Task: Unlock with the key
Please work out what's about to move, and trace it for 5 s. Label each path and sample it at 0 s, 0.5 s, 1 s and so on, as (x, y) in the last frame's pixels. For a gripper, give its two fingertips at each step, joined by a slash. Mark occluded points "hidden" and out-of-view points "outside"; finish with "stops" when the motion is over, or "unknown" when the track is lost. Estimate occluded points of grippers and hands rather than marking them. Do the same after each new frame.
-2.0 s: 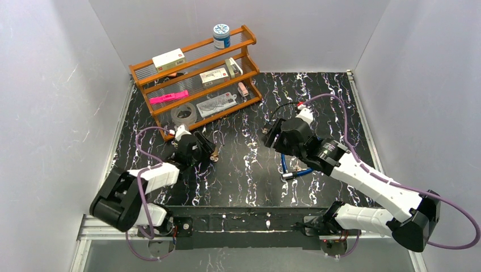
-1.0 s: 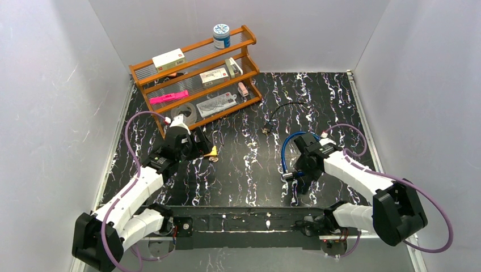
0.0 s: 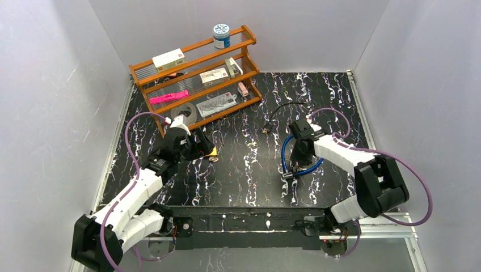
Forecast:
small keys on a ring: (295, 165) (295, 165) hidden hidden hidden (239, 148) (240, 145) (238, 146) (251, 130) (252, 137) (253, 143)
robot's left gripper: (199, 150)/(214, 144) (199, 151)/(214, 145) (200, 151)/(215, 146) (219, 138)/(230, 136) (236, 126)/(242, 123) (238, 132)/(242, 130) (240, 133)/(242, 132) (240, 133)/(240, 133) (254, 123)/(254, 123) (253, 123)/(253, 123) (254, 136)/(253, 136)
robot's right gripper: (294, 161)/(300, 163) (293, 164)/(298, 166) (297, 160)/(297, 160) (282, 133)/(282, 133) (253, 133)/(253, 133) (240, 138)/(240, 138) (239, 137)/(239, 137) (236, 138)/(241, 135) (251, 133)/(259, 129) (254, 136)/(249, 128) (255, 143)/(247, 135)

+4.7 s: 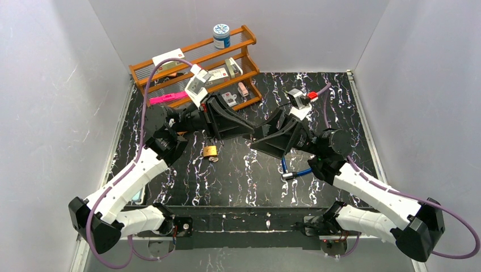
blue cable lock: (302, 156) (302, 156) (302, 156) (302, 156) (302, 156) (302, 156) (302, 156) (302, 156) (302, 156) (294, 156) (270, 153)
small keys on a ring: (252, 141) (254, 146) (255, 146) (254, 146) (255, 144) (268, 138) (289, 135) hidden hidden hidden (313, 160)
robot's left gripper: (253, 129)/(253, 129) (256, 135)/(256, 135) (256, 135)/(256, 135) (255, 136)/(255, 136) (256, 134)/(254, 138) (252, 114)/(253, 132) (253, 142)/(266, 143) (291, 164)/(298, 172) (287, 156)/(296, 160) (280, 163)/(281, 163) (255, 156)/(256, 156)
robot's right gripper: (252, 143)/(244, 134) (254, 142)/(250, 138) (255, 144)/(252, 141) (257, 145)/(254, 142) (255, 141)/(255, 141) (270, 131)/(270, 131) (298, 144)/(298, 144) (322, 159)/(322, 159) (331, 161)/(331, 161) (331, 161)/(331, 161) (317, 155)/(317, 155)

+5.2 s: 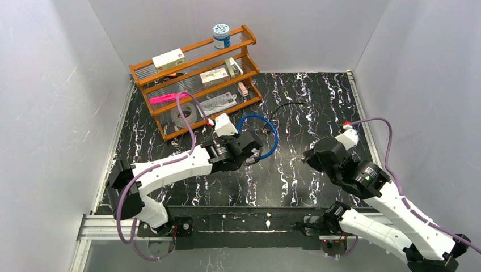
blue cable lock: (257, 138) (242, 134) (242, 124) (242, 115) (241, 109) (242, 107) stops
small keys on a ring: (304, 159) (283, 156) (263, 158) (250, 158) (246, 154) (245, 151) (247, 148) (249, 147) stops
robot's left gripper: (243, 146)/(244, 146) (231, 143)/(231, 143) (228, 139)/(229, 139) (232, 127)/(232, 127) (235, 125)/(235, 125) stops
robot's right gripper: (306, 153)/(306, 153) (284, 151)/(284, 151) (262, 157)/(262, 157) (254, 153)/(254, 153) (248, 152)/(248, 152) (244, 150)/(244, 150) (248, 146)/(248, 146) stops

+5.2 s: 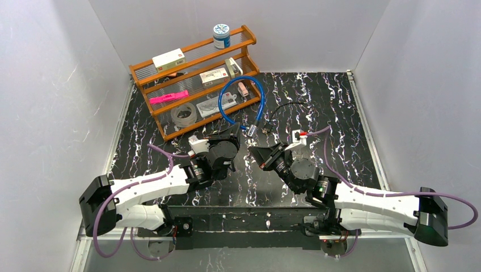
blue cable lock: (242, 104) (241, 104) (241, 104) (239, 103) (236, 102) (227, 106) (226, 108) (233, 107) (235, 100) (225, 86) (226, 85)
small keys on a ring: (250, 145) (251, 144) (251, 143) (251, 143) (252, 143) (251, 144) (254, 144) (259, 143) (259, 140) (254, 131) (253, 131)
robot's left gripper: (239, 124)/(239, 123) (239, 124)/(239, 123) (239, 124)/(239, 124) (240, 124)/(240, 123) (239, 123)/(239, 122) (236, 125)/(236, 125) (232, 130)/(232, 130) (241, 128)/(241, 128) (241, 124)/(241, 123) (234, 113)/(234, 113) (234, 112)/(234, 112)
robot's right gripper: (250, 147)/(250, 147) (251, 146)/(251, 146) (253, 146)/(253, 146) (254, 144)/(254, 144) (255, 139)/(255, 139) (254, 135)/(254, 135) (253, 136)/(253, 136) (261, 140)/(261, 140) (260, 140)/(260, 140) (255, 130)/(255, 130) (254, 127)/(254, 127)

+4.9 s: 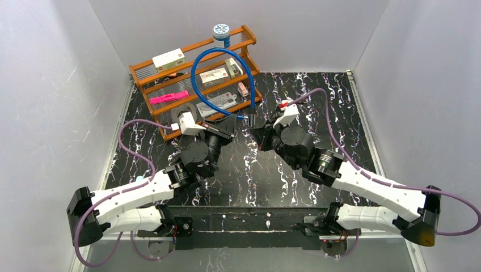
blue cable lock: (224, 86) (233, 80) (253, 94) (239, 149) (227, 160) (225, 161) (225, 161) (225, 161) (223, 162) (225, 163) (226, 154)
small keys on a ring: (253, 131) (254, 128) (237, 136) (235, 184) (222, 193) (222, 194) (222, 195) (224, 195) (228, 198) (231, 198) (231, 189)
robot's left gripper: (234, 114)/(234, 114) (236, 109)/(237, 109) (234, 109)/(235, 108) (233, 118)/(233, 118) (219, 147)/(223, 145) (203, 165)/(216, 158) (200, 172)/(212, 165) (197, 174)/(209, 167) (196, 175)/(208, 167) (203, 175)/(217, 170) (225, 182)/(231, 181)
robot's right gripper: (254, 129)/(254, 129) (255, 127)/(255, 127) (250, 137)/(263, 137) (256, 138)/(264, 146) (251, 152)/(265, 157) (236, 171)/(248, 174) (229, 174)/(236, 176) (230, 180)/(240, 182) (234, 182)/(236, 183) (239, 177)/(242, 179) (238, 162)/(240, 164)

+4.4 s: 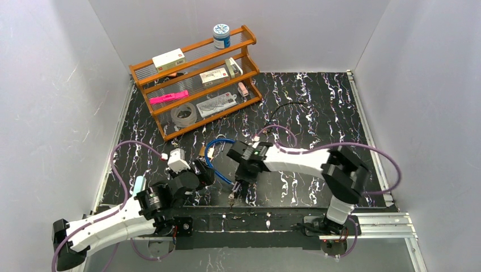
blue cable lock: (225, 164) (226, 155) (227, 146) (228, 141) (228, 138) (227, 137) (223, 138) (227, 133) stops
small keys on a ring: (232, 199) (231, 190) (231, 181) (231, 176) (230, 174) (231, 172) (233, 171) (234, 170) (234, 171) (235, 169) (237, 168)
robot's left gripper: (200, 175)/(215, 169) (223, 180)/(230, 180) (228, 181)/(232, 180) (232, 178)/(232, 178) (231, 176)/(231, 176) (232, 173)/(232, 173) (229, 171)/(235, 171) (226, 170)/(232, 169) (233, 170)/(235, 170) (235, 169)/(235, 169) (237, 168)/(237, 168)
robot's right gripper: (239, 180)/(242, 181) (238, 163)/(241, 165) (238, 160)/(240, 163) (238, 160)/(240, 163) (237, 159)/(239, 161) (237, 157)/(239, 159) (236, 157)/(239, 159) (240, 151)/(242, 153) stops

